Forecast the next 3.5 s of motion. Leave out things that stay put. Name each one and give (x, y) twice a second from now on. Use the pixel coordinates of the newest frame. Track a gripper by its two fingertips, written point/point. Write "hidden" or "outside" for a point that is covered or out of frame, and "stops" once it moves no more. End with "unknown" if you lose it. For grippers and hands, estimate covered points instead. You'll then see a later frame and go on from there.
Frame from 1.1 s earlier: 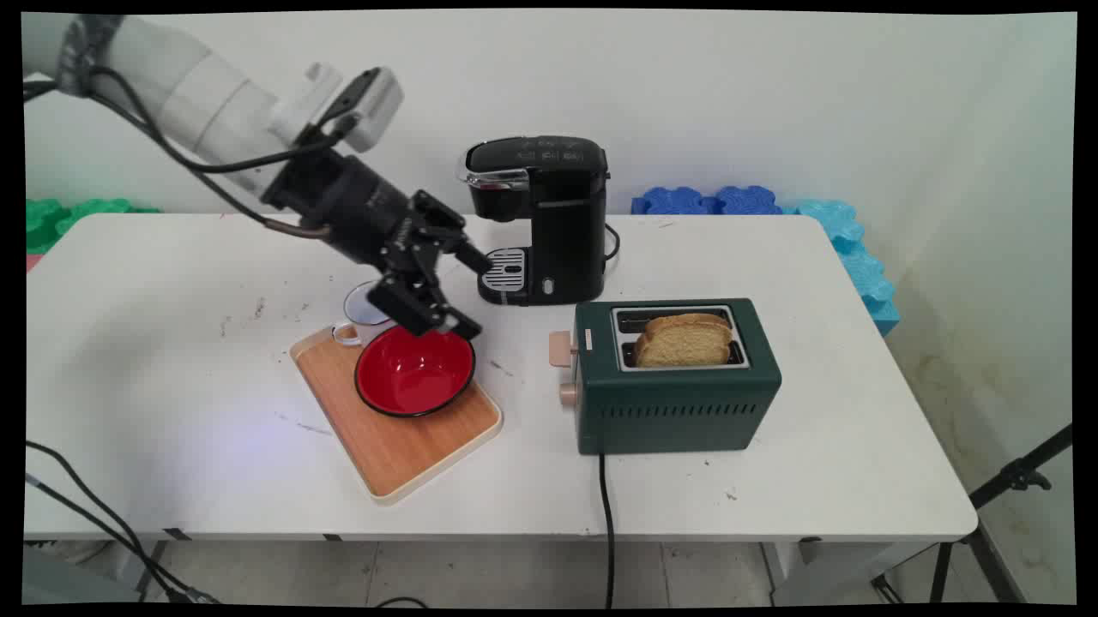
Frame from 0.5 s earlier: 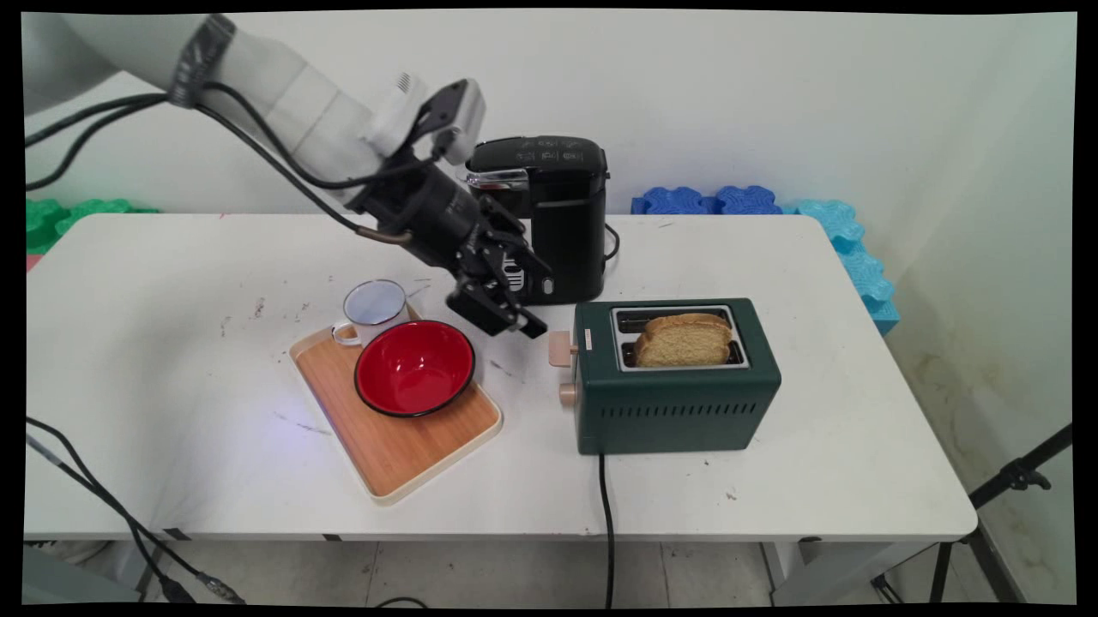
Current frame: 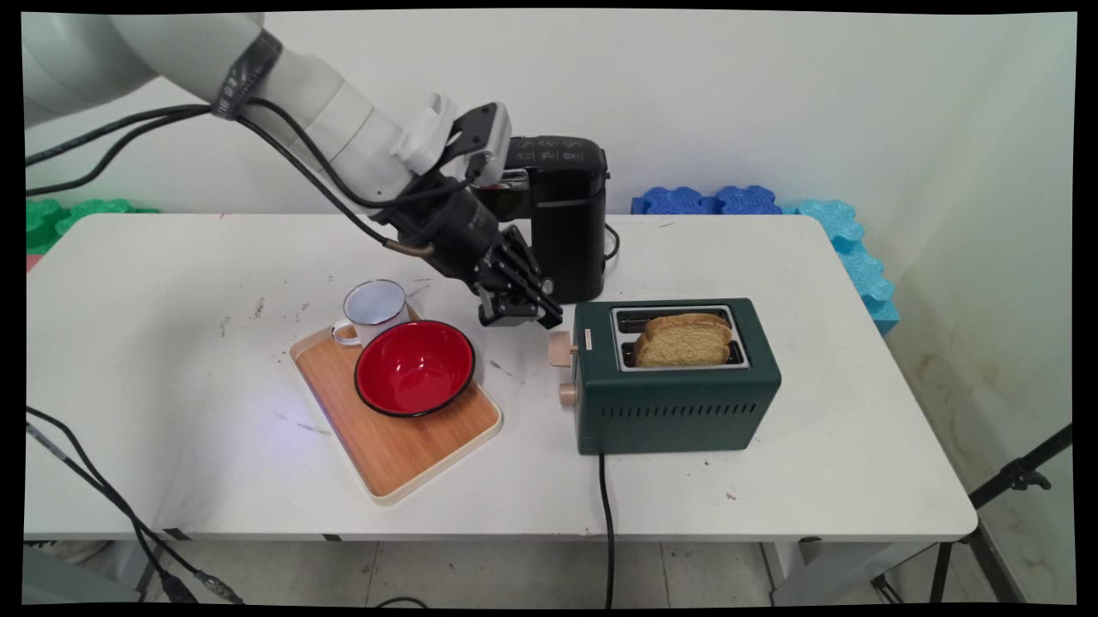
pink toaster lever: (559, 348) (559, 348) (559, 349) (560, 351) (561, 356) (561, 362) (562, 368) (563, 372)
slice of bread: (686, 333) (686, 333) (686, 333) (686, 334) (684, 340) (682, 347) (681, 352) (681, 357)
black robot gripper: (554, 324)/(559, 314) (554, 335)/(561, 327) (553, 343)/(560, 334) (555, 349)/(561, 341) (560, 354)/(565, 346) (562, 360)/(567, 352) (564, 366)/(569, 358) (566, 370)/(571, 362)

